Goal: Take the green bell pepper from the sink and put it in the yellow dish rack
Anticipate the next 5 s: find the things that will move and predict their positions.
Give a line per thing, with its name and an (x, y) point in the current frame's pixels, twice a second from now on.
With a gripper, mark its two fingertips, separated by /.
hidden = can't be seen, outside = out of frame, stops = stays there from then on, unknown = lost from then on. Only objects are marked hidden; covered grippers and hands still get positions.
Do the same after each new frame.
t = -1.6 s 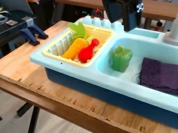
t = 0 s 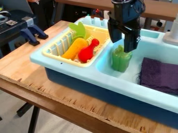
green bell pepper: (122, 59) (121, 59) (121, 59) (123, 49) (126, 9) (99, 2) (86, 6) (90, 15) (94, 22) (97, 29) (99, 34)
black robot gripper: (115, 42)/(128, 52) (115, 43)/(126, 52) (120, 49)/(123, 51) (121, 47)/(124, 49) outside outside outside (86, 3)/(89, 4) (90, 10)/(93, 12) (94, 18)/(97, 19) (95, 23)/(100, 24)

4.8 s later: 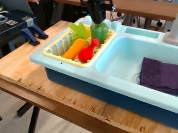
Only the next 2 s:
black robot gripper: (96, 22)/(100, 24) (93, 24)/(100, 25) (95, 24)/(106, 26) (105, 22)/(119, 26) (115, 21)/(133, 27)

